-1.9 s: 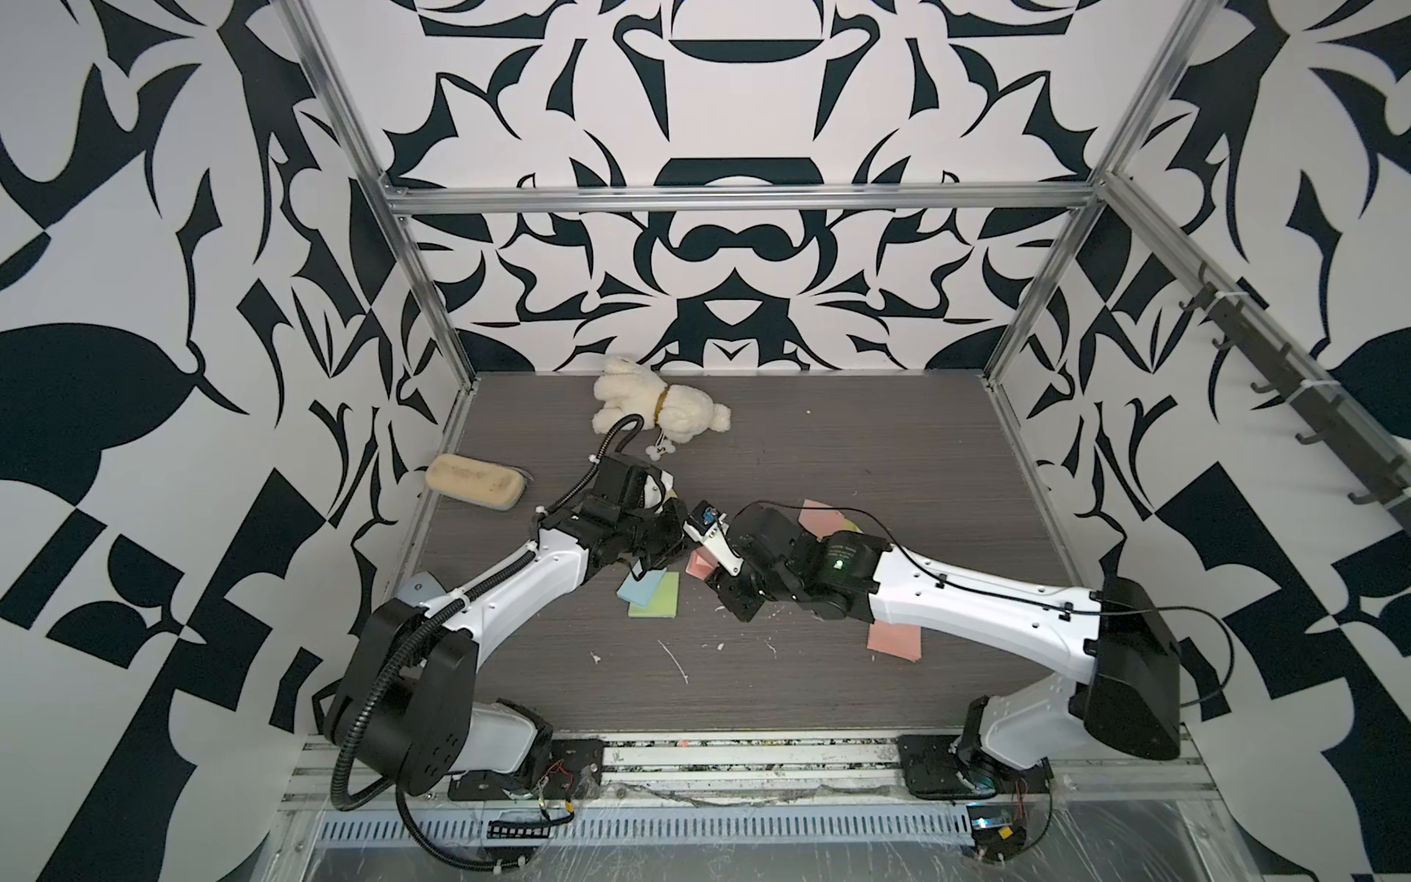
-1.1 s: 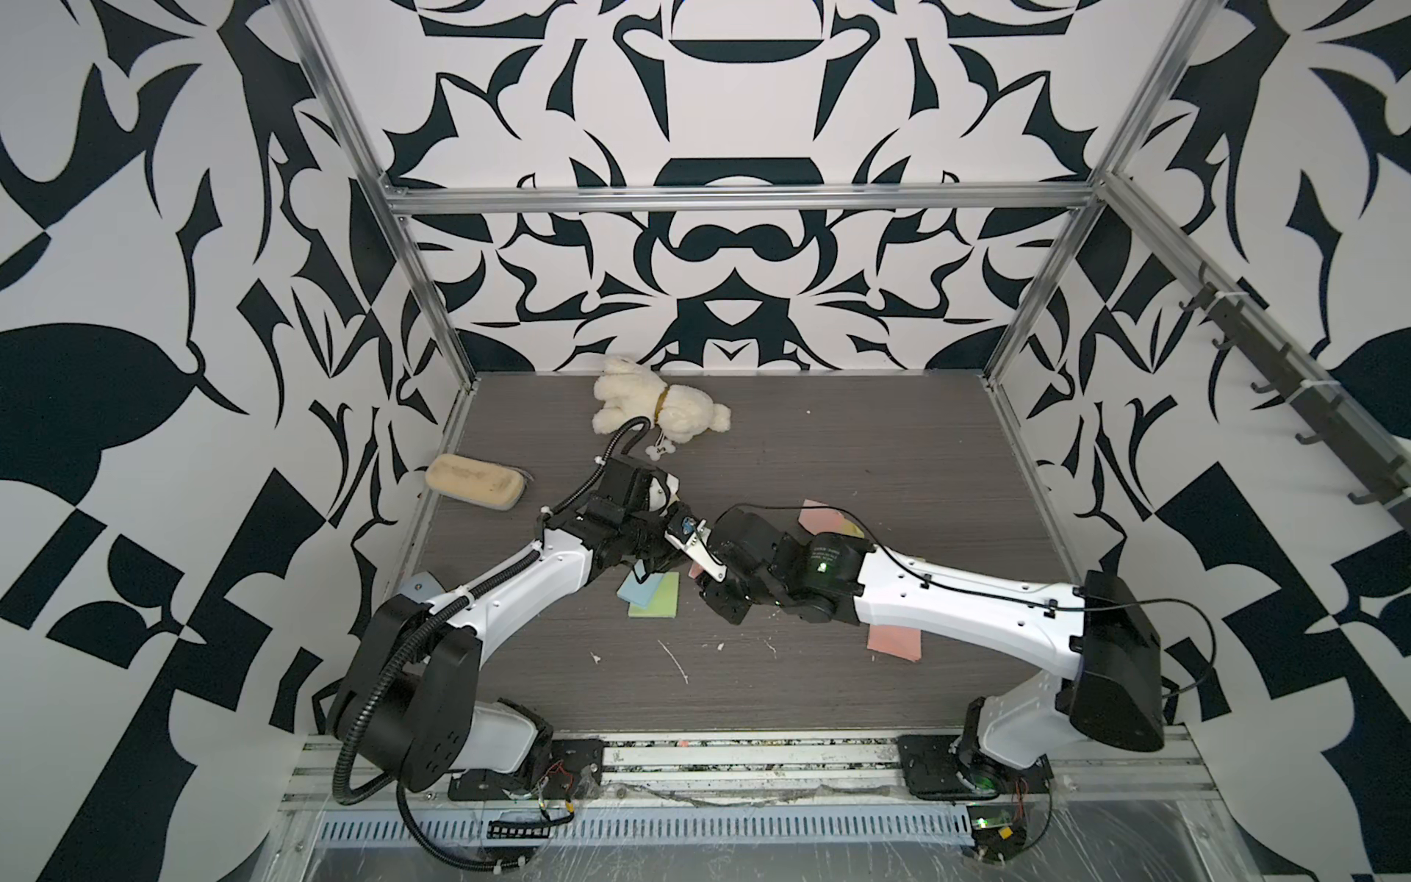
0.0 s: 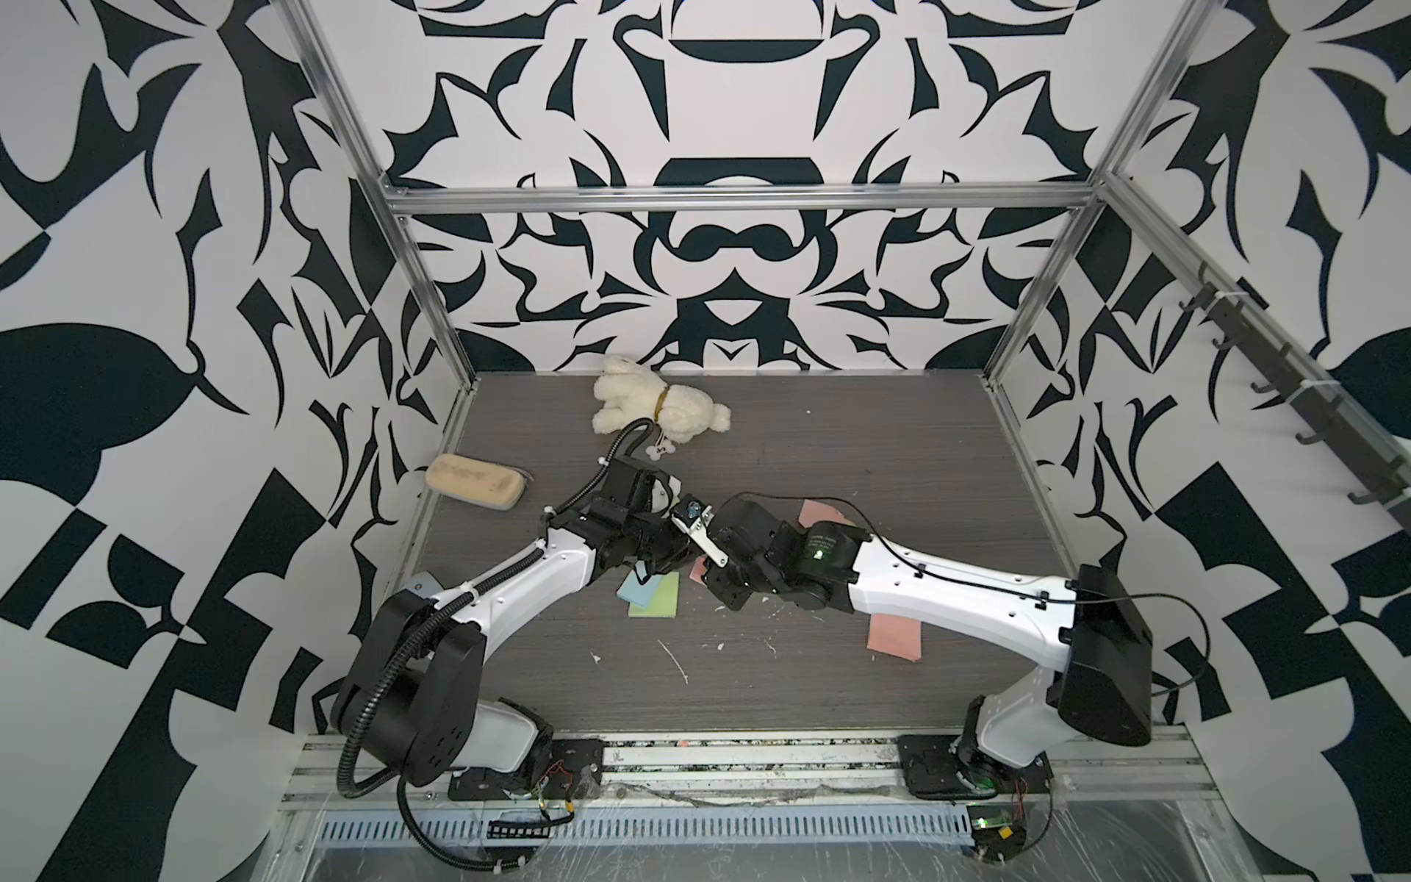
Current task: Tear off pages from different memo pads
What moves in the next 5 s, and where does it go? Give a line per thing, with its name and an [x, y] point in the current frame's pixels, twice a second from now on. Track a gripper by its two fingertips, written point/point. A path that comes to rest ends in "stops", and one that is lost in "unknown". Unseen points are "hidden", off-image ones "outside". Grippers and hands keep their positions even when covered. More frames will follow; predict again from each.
robot's right gripper: [701, 562]/[708, 553] [696, 569]/[700, 565] [694, 574]/[694, 573] [700, 569]/[700, 569] [702, 566]/[703, 567] [709, 583]/[717, 579] [695, 596]/[703, 588] [694, 606]/[702, 596] [697, 595]/[703, 589] stops

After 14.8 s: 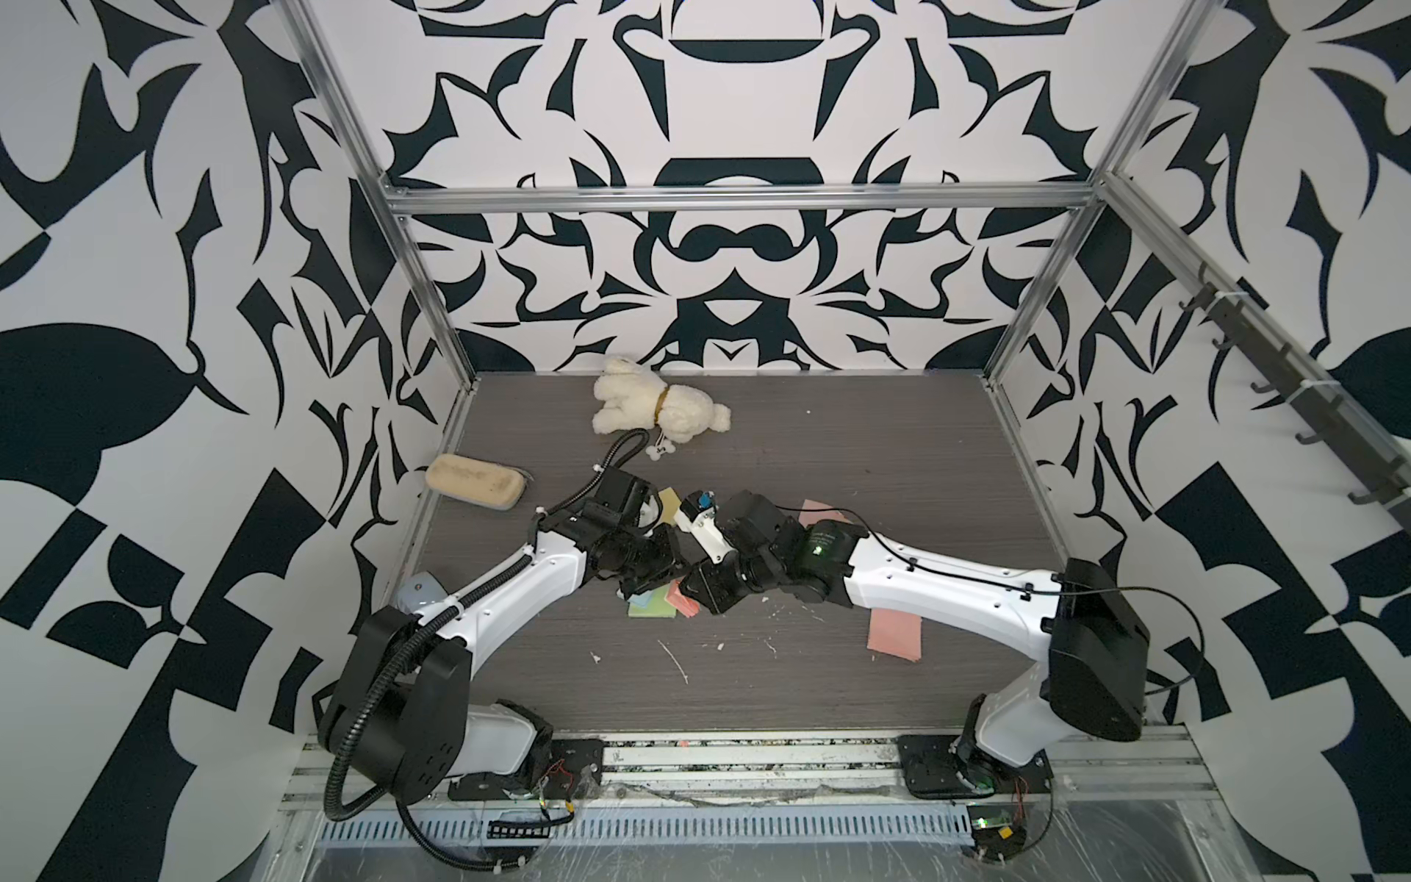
robot's right gripper: [676, 588]/[683, 583] [679, 584]/[683, 581] [682, 579]/[683, 579] [684, 582]/[690, 579] [687, 584]/[690, 583] [681, 591]/[686, 586] [688, 587]/[691, 584] [693, 582]/[694, 582] [695, 577]/[696, 576] [695, 575]/[699, 571] [702, 574]/[711, 566]

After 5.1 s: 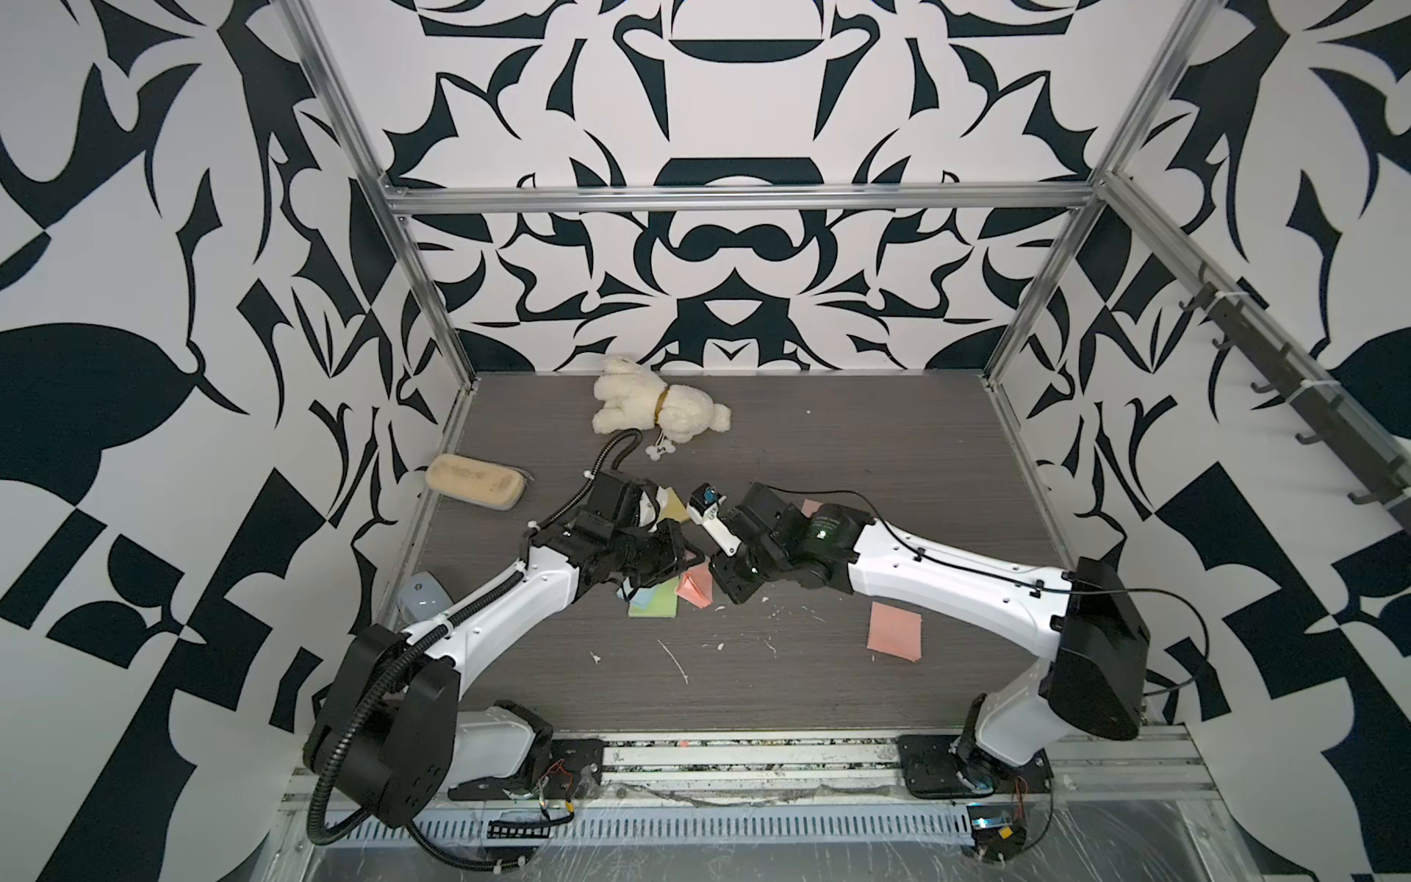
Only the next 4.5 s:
pink memo pad: [697, 584] [694, 580] [695, 580] [697, 576] [692, 564] [695, 557] stops
robot's left gripper: [700, 560]/[703, 558] [701, 553]/[704, 552] [702, 553]/[705, 551] [688, 550]/[701, 540] [659, 551]/[679, 543] [683, 569]/[704, 567] [701, 563]/[703, 563] stops

